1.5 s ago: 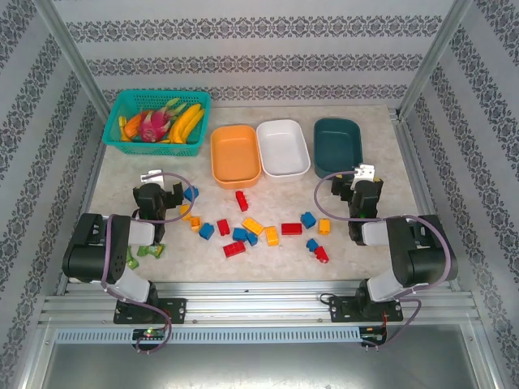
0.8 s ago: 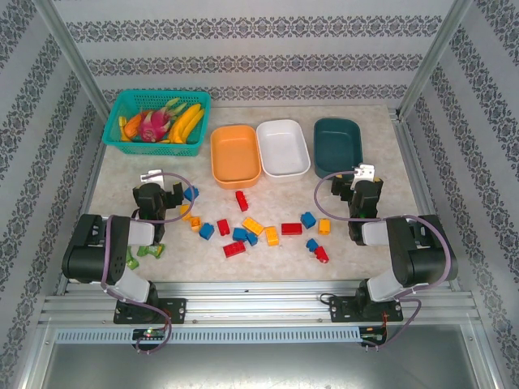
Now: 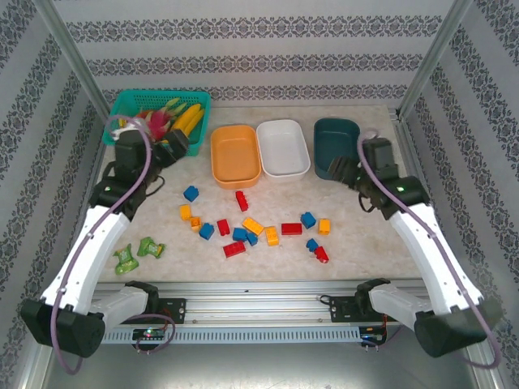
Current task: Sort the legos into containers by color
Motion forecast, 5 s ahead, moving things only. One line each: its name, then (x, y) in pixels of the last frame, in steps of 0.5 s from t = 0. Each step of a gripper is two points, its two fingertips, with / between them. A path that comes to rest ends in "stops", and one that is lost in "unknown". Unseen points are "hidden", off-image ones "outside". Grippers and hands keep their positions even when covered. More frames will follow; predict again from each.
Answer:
small yellow lego brick: (324, 226) (325, 226) (326, 227) (327, 227) (337, 170) (336, 153) (331, 152) hidden (331, 152) stops
robot's left gripper: (154, 152)/(180, 136) (216, 211)/(241, 208) (221, 213)/(246, 211) (222, 213)/(247, 210) (244, 179)/(270, 174) (267, 149)/(292, 142) (265, 147)/(290, 139) (198, 166)/(224, 158) (178, 200)/(202, 200) (180, 192)/(200, 198) (187, 194)/(197, 197)
robot's right gripper: (338, 166)/(362, 176) (319, 228)/(338, 232) (317, 229)/(334, 231) (321, 225)/(329, 226) (333, 169)/(342, 171) (332, 151)/(340, 153) (327, 149)/(342, 153) (294, 133)/(315, 136) (269, 214)/(291, 209) (263, 207)/(285, 202) (259, 202)/(281, 198)

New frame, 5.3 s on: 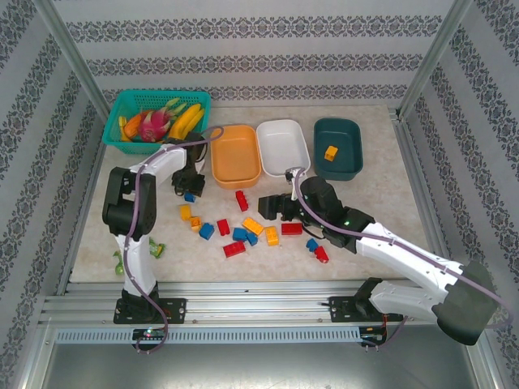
blue lego brick: (190, 194) (215, 149) (232, 157) hidden hidden hidden (236, 163) (236, 163) (236, 163) hidden (236, 163)
small red lego brick: (321, 254) (321, 254) (321, 254) (321, 254) (321, 254) (321, 254) (321, 255) (322, 255) (314, 226) (295, 171) (286, 154)
robot's left gripper: (187, 193)/(195, 195) (211, 148)/(219, 148) (232, 155)/(240, 154) (228, 162)/(244, 160) (228, 153)/(254, 148) (224, 208)/(247, 205) (227, 204)/(250, 202) (228, 203)/(251, 200) (235, 198)/(257, 194) (225, 158)/(245, 147) (229, 150)/(249, 138)
robot's right gripper: (260, 201)/(281, 197) (276, 166)/(300, 167) (296, 159)/(318, 168) (308, 184)/(330, 194) (311, 222)/(334, 228) (311, 262)/(334, 261) (313, 257)/(329, 255) (317, 255)/(325, 254) (316, 238)/(323, 237) (287, 154)/(294, 155) (284, 153)/(290, 154)

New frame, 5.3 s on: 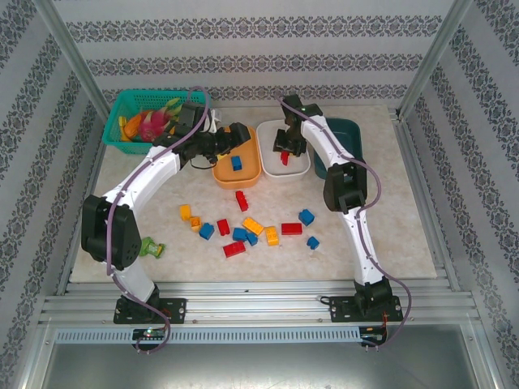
blue lego brick: (207, 231) (207, 231) (207, 231) (207, 231) (207, 231) (207, 231) (207, 231) (207, 231) (207, 232) (210, 223) (218, 202)
robot's left gripper: (230, 151)/(249, 138) (216, 152)/(237, 139) (199, 180)/(222, 168) (200, 202)/(222, 192) (210, 205)/(232, 197) (233, 208)/(255, 204) (198, 232)/(219, 221) (199, 241)/(213, 222) (200, 241)/(211, 224) (204, 234)/(210, 225) (217, 184)/(225, 175)
robot's right gripper: (279, 152)/(289, 155) (279, 115)/(293, 118) (280, 171)/(295, 171) (287, 192)/(302, 193) (293, 199)/(309, 200) (307, 206)/(322, 211) (272, 211)/(287, 212) (262, 215)/(276, 215) (262, 217)/(276, 216) (260, 217)/(274, 217) (266, 184)/(280, 186)

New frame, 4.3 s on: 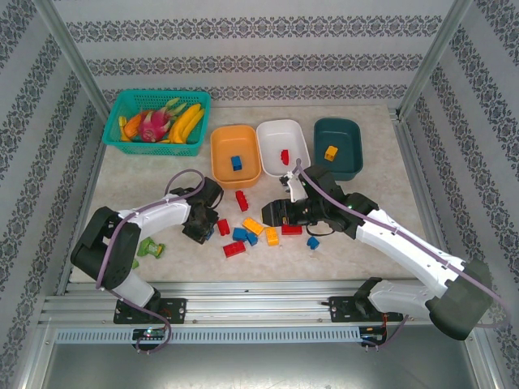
blue lego brick: (207, 232) (215, 210) (223, 189) (230, 172) (230, 174) (230, 175) (230, 177) (230, 177) hidden hidden hidden
yellow lego brick: (272, 236) (272, 236) (272, 236) (272, 236) hidden hidden hidden (272, 236) (301, 198) (320, 174) (325, 171)
robot's left gripper: (203, 237)/(210, 226) (209, 207)/(216, 197) (225, 168)/(235, 162) (223, 176)/(235, 174) (219, 174)/(239, 170) (198, 209)/(222, 202) (194, 225)/(216, 219) (194, 224)/(216, 217) (201, 212)/(222, 205) (243, 170)/(264, 163) (262, 160)/(283, 154)
robot's right gripper: (261, 217)/(275, 217) (260, 205)/(275, 205) (264, 165)/(277, 170) (264, 160)/(277, 167) (274, 187)/(289, 192) (265, 246)/(283, 244) (264, 248)/(281, 244) (265, 237)/(277, 234) (273, 223)/(282, 222) (334, 158)/(342, 161) (333, 160)/(340, 164)

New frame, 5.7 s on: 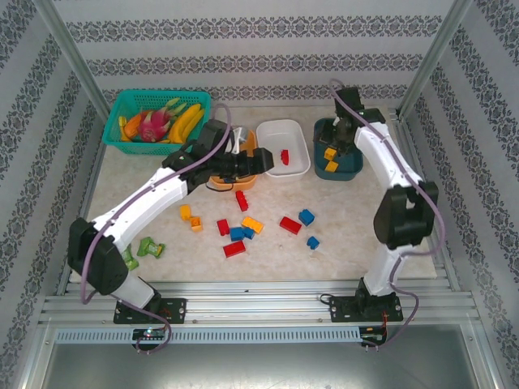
long red lego brick: (290, 225) (290, 225) (290, 225) (290, 228) (296, 170) (294, 159) hidden hidden (294, 165) stops
robot's left gripper: (251, 170)/(273, 164) (212, 206)/(235, 200) (208, 212)/(231, 205) (208, 212)/(231, 205) (220, 197)/(243, 188) (238, 166)/(260, 156) (238, 167)/(259, 157) (225, 197)/(246, 191) (223, 240)/(245, 241) (225, 241)/(244, 242) (229, 235)/(244, 236)
robot's right gripper: (319, 141)/(334, 147) (275, 207)/(291, 204) (278, 228)/(294, 219) (284, 230)/(293, 223) (287, 177)/(296, 175) (291, 154)/(299, 154) (287, 160)/(301, 161) (280, 149)/(296, 150) (285, 228)/(301, 227) (278, 225)/(295, 225) (280, 225)/(296, 226)

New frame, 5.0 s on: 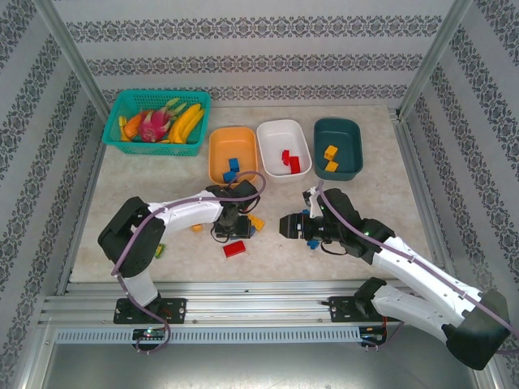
blue lego brick: (237, 233) hidden hidden (240, 168) (244, 175) (245, 177) hidden hidden hidden hidden hidden
long yellow lego brick: (254, 222) (255, 220) (255, 220) (255, 220) (255, 220) (255, 220) (255, 220) (255, 220) (257, 220) (281, 203) (319, 175)
robot's left gripper: (229, 235)/(244, 236) (228, 232)/(240, 233) (224, 189)/(236, 188) (237, 171)/(247, 168) (236, 178)/(251, 174) (230, 165)/(249, 158) (176, 221)/(198, 211) (175, 230)/(196, 220) (176, 230)/(196, 220) (180, 230)/(200, 219) (223, 200)/(242, 192)
robot's right gripper: (280, 225)/(296, 226) (280, 226)/(296, 226) (276, 202)/(292, 203) (273, 170)/(291, 177) (274, 169)/(292, 176) (271, 175)/(290, 180) (241, 205)/(261, 202) (242, 216)/(261, 209) (245, 223)/(262, 217) (255, 220)/(263, 216) (307, 170)/(316, 171)

